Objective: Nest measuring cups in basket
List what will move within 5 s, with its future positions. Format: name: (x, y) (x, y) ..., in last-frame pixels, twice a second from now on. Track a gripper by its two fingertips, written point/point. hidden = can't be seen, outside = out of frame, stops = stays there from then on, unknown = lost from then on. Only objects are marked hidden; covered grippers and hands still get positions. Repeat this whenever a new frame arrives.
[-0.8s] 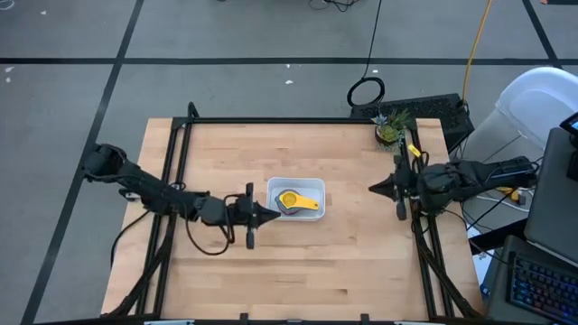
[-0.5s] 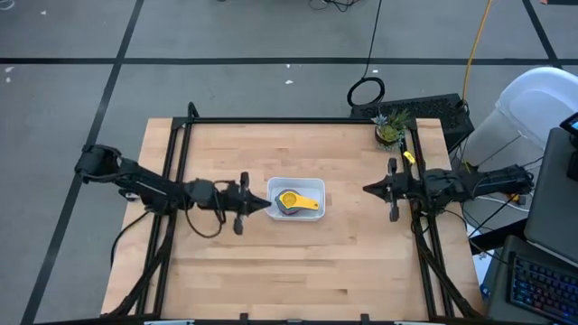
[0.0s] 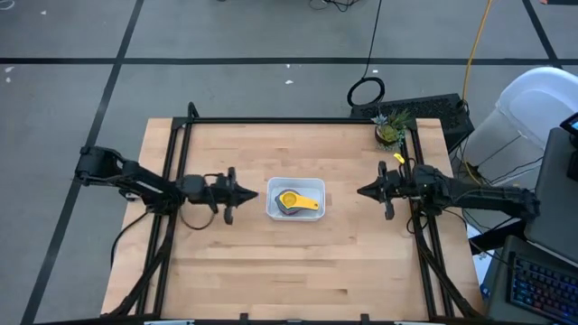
robot's left gripper: (260, 196)/(260, 196) (248, 201)/(248, 201) (239, 203)/(239, 203) (230, 200)/(230, 200) (223, 196)/(223, 196) (224, 189)/(224, 189) (227, 182)/(227, 183) (228, 186)/(228, 186) (230, 194)/(230, 194) (230, 193)/(230, 193) (230, 186)/(230, 188)

